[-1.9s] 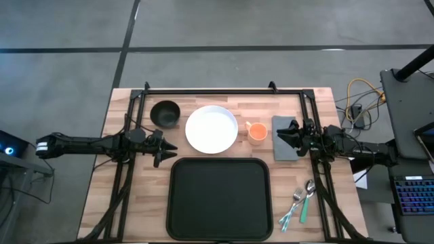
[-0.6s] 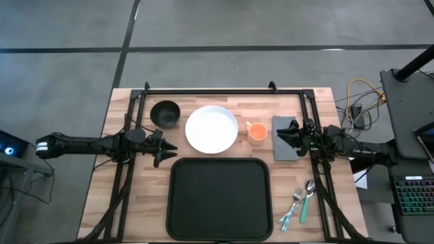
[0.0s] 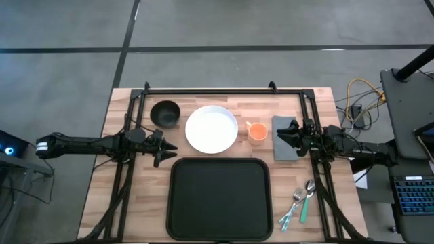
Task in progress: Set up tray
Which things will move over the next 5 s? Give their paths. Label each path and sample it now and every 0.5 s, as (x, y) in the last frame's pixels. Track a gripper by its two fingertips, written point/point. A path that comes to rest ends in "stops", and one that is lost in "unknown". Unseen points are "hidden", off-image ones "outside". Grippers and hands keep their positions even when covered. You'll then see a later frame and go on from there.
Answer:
robot's left gripper: (177, 150)/(178, 155) (177, 150)/(178, 155) (177, 150)/(178, 155) (177, 150)/(178, 155) (177, 150)/(178, 155) (177, 150)/(178, 155) (177, 150)/(178, 155) (179, 148)/(179, 152) (180, 135)/(179, 136) stops
robot's right gripper: (278, 134)/(277, 131) (278, 134)/(277, 131) (278, 134)/(277, 131) (278, 134)/(277, 131) (278, 134)/(277, 131) (278, 134)/(277, 131) (279, 124)/(278, 123) (281, 109)/(281, 110) (278, 92)/(281, 93) (251, 100)/(255, 99) (234, 111)/(241, 108)

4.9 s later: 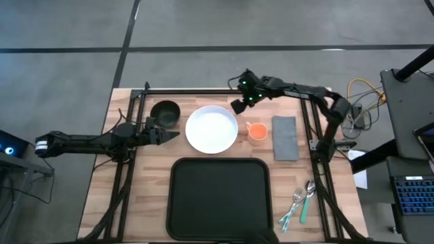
white plate: (212, 129) (212, 129) (212, 129) (213, 128) (214, 127) (219, 145) (223, 181) (221, 198) (218, 194) stops
orange mug: (257, 134) (257, 134) (257, 134) (257, 134) (257, 134) (257, 134) (259, 132) (263, 125) (265, 129) stops
robot's right gripper: (235, 109)/(242, 106) (232, 119)/(238, 116) (231, 118)/(236, 115) (232, 121)/(233, 121) (231, 111)/(231, 111) (236, 129)/(236, 129) (232, 159)/(232, 159) (229, 173)/(229, 173) (227, 167)/(229, 163) (231, 139)/(236, 131) (261, 124)/(267, 118)

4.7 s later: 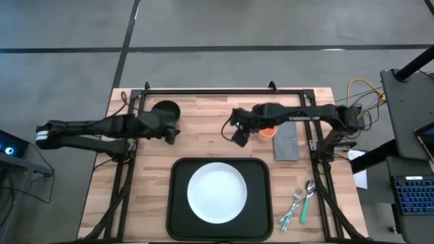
orange mug: (265, 131) (265, 131) (264, 131) (264, 129) (264, 128) (262, 126) (246, 126) (230, 129) (213, 133) (207, 135) (207, 135)
robot's left gripper: (176, 128)/(181, 131) (181, 131)/(186, 134) (181, 131)/(186, 134) (181, 131)/(186, 134) (180, 133)/(185, 135) (178, 135)/(183, 138) (180, 135)/(185, 137) (181, 135)/(186, 137) (182, 134)/(187, 137) (191, 135)/(196, 138) (197, 131)/(202, 134)
robot's right gripper: (242, 130)/(248, 123) (269, 123)/(275, 117) (269, 127)/(275, 121) (266, 122)/(272, 116) (269, 122)/(273, 115) (265, 119)/(267, 117) (252, 116)/(252, 116) (227, 121)/(227, 121) (208, 123)/(211, 120) (222, 112)/(227, 106) (236, 112)/(242, 106)

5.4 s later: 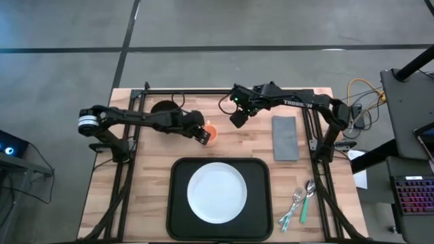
white plate: (217, 192) (217, 192) (217, 192) (218, 193) (220, 194) (220, 195) (220, 196) (217, 200) (214, 204) stops
orange mug: (207, 135) (200, 138) (190, 153) (185, 164) (184, 169) stops
robot's left gripper: (201, 131)/(205, 134) (195, 134)/(195, 134) (180, 149)/(180, 149) (175, 164)/(176, 164) (176, 170)/(176, 170) (175, 172)/(176, 172) (174, 173)/(176, 173) (172, 163)/(173, 164) (169, 159)/(171, 160) (164, 139)/(166, 140) (162, 128)/(168, 129)
robot's right gripper: (241, 117)/(247, 112) (239, 116)/(244, 111) (237, 116)/(243, 111) (238, 121)/(242, 117) (246, 135)/(248, 131) (246, 159)/(247, 155) (242, 169)/(242, 167) (238, 171)/(238, 170) (231, 173)/(232, 172) (231, 151)/(233, 147) (240, 135)/(245, 127)

